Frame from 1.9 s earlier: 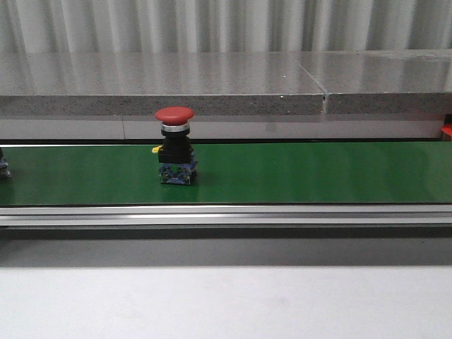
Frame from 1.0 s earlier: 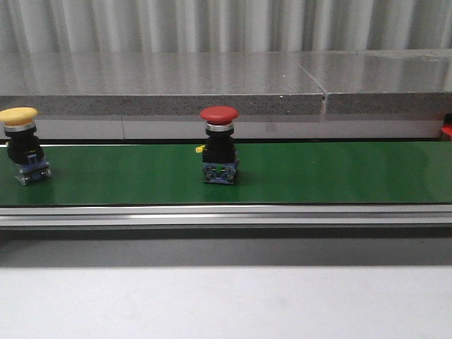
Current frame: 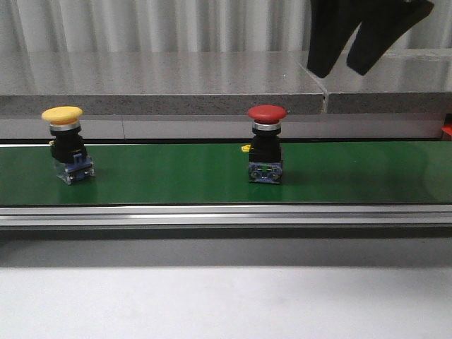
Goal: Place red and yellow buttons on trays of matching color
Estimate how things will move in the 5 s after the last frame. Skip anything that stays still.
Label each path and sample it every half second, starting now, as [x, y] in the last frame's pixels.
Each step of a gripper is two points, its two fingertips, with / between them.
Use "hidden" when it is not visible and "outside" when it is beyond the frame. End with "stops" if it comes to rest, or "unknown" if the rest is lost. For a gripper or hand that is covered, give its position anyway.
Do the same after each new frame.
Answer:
red mushroom push button: [266, 144] [287, 144] [292, 126] [348, 85] hidden hidden hidden hidden hidden hidden hidden
yellow mushroom push button: [69, 145] [90, 145] [109, 145] [131, 145] [153, 144] [175, 144] [198, 144] [220, 144] [239, 143] [261, 143] [281, 143]
robot's right gripper: [321, 63]/[355, 62] [295, 129]/[324, 124] [286, 126]/[309, 123] [359, 63]/[385, 64] outside outside outside outside outside outside outside

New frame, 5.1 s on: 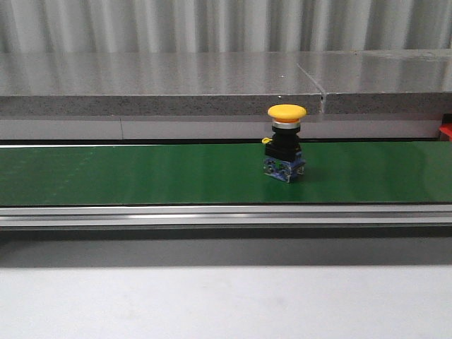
yellow mushroom push button: [285, 143] [307, 143] [332, 143] [354, 143] [374, 142] [394, 143] [403, 143] hidden hidden hidden hidden
robot's right gripper: outside outside outside [385, 26]/[418, 29] [366, 98]/[395, 98] [371, 126]/[393, 124] [378, 114]/[398, 113] outside outside stops

